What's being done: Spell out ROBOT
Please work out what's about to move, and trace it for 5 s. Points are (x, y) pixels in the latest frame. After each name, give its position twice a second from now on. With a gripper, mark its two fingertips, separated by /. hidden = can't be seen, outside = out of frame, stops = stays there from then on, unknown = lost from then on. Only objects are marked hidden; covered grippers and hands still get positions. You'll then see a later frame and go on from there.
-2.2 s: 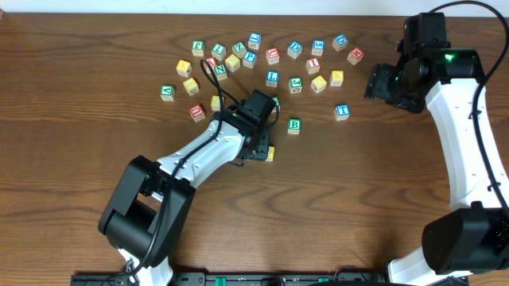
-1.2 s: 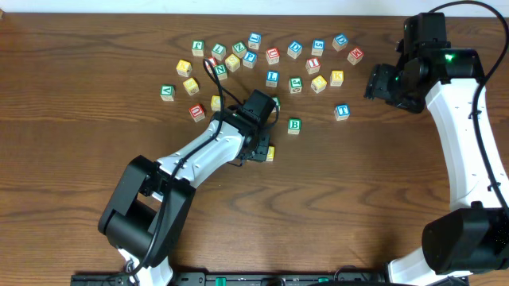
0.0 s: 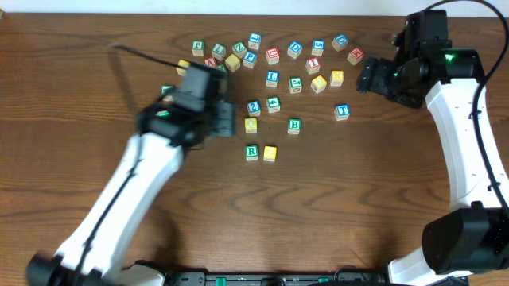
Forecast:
green B block: (294, 126) (294, 126) (294, 126) (294, 126) (294, 126) (295, 126) (297, 128) (296, 145) (279, 146) (282, 149) (284, 149)
robot's left gripper: (207, 113)/(232, 116) (144, 111)/(169, 105) (140, 115)/(165, 108) (143, 118)/(167, 111) stops
robot's right gripper: (360, 82)/(395, 94) (302, 88)/(329, 92) (274, 91)/(301, 92) (282, 114)/(308, 114) (286, 117)/(303, 117) (288, 122)/(303, 122) (293, 126)/(301, 126) (292, 144)/(300, 143) (274, 145)/(282, 144) (278, 146)/(286, 145) (275, 150)/(290, 148)

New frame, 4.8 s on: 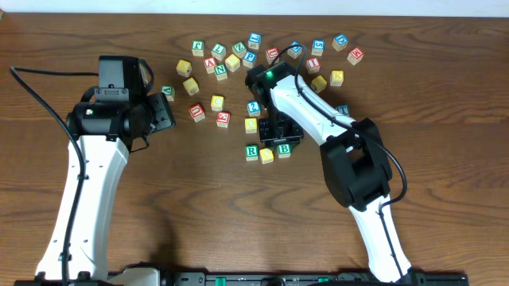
yellow O block: (251, 126) (251, 126) (251, 126) (250, 125) (253, 127) (256, 130) (261, 127) (267, 124) (286, 121) (307, 126) (302, 139)
robot's right gripper: (276, 150)/(289, 148) (273, 139)/(290, 136) (253, 115)/(272, 113) (245, 114)/(263, 114) (246, 118)/(262, 117) (249, 122)/(262, 119) (252, 129)/(264, 125) (254, 127)/(261, 124) (292, 115)/(300, 114) (303, 127)/(311, 127) (299, 138)/(306, 138)

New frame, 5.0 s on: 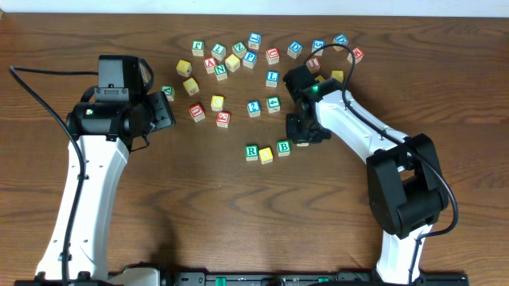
blue T block: hidden hidden hidden hidden (342, 112) (342, 112) (342, 112) (343, 112) (340, 115) (333, 121) (326, 127)
robot's right gripper: (299, 138)/(306, 138) (294, 143)/(302, 143) (291, 146)/(304, 146) (294, 136)/(311, 136) (319, 110)/(345, 112) (344, 106)/(371, 108) (337, 113)/(363, 114) (336, 111)/(354, 110) (339, 108)/(350, 108) (345, 116)/(351, 116) (321, 126)/(328, 125)

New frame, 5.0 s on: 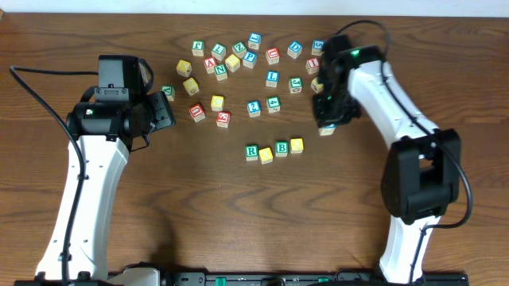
blue T block: (326, 127) (314, 141) (313, 148) (316, 155) (316, 155) (316, 154) (314, 149) (314, 148) stops
robot's right gripper: (321, 126)/(328, 125) (307, 138)/(314, 138) (305, 140)/(316, 139) (305, 141)/(318, 139) (311, 150)/(326, 142) (311, 156)/(321, 147) (310, 148)/(320, 142) (307, 144)/(321, 142) (305, 141)/(319, 142) (308, 133)/(324, 135) (323, 131)/(336, 130)

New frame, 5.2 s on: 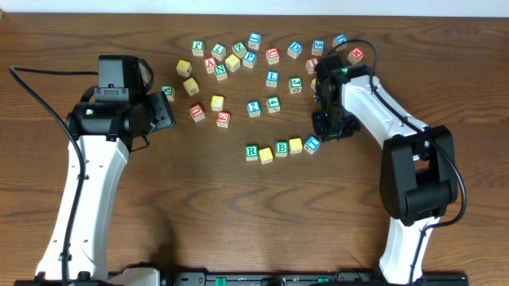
robot's left gripper: (143, 116)/(167, 110) (143, 116)/(167, 110) (143, 116)/(167, 110) (137, 104)/(162, 97) (162, 93)/(186, 88) (161, 105)/(182, 100) (169, 114)/(186, 110) (202, 135)/(213, 134) (214, 144)/(221, 143) (229, 153)/(236, 152) (233, 154)/(239, 154)
robot's right gripper: (325, 139)/(335, 138) (318, 146)/(327, 144) (310, 145)/(318, 144) (312, 127)/(321, 126) (296, 117)/(304, 116) (271, 120)/(277, 119) (289, 124)/(295, 124) (303, 121)/(313, 121) (308, 125)/(316, 125) (317, 128)/(325, 128) (320, 127)/(328, 128)

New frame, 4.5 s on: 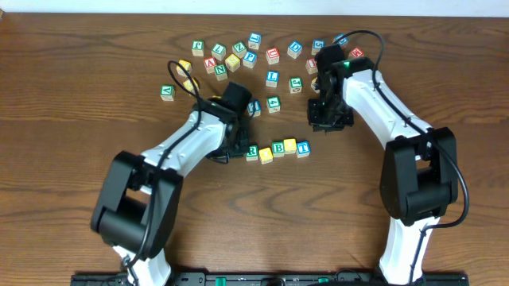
robot's left gripper: (229, 153)/(236, 152) (233, 154)/(239, 154) (242, 156)/(248, 156) (237, 157)/(244, 157) (190, 121)/(198, 120) (148, 117)/(156, 114) (142, 118)/(150, 115) stops
robot's right gripper: (317, 128)/(325, 128) (320, 127)/(328, 128) (325, 128)/(334, 129) (325, 127)/(329, 128) (309, 124)/(315, 123) (274, 147)/(278, 145) (262, 166)/(265, 166) (270, 169)/(270, 169) (269, 160)/(269, 160) (273, 155)/(273, 155) (306, 158)/(306, 158)

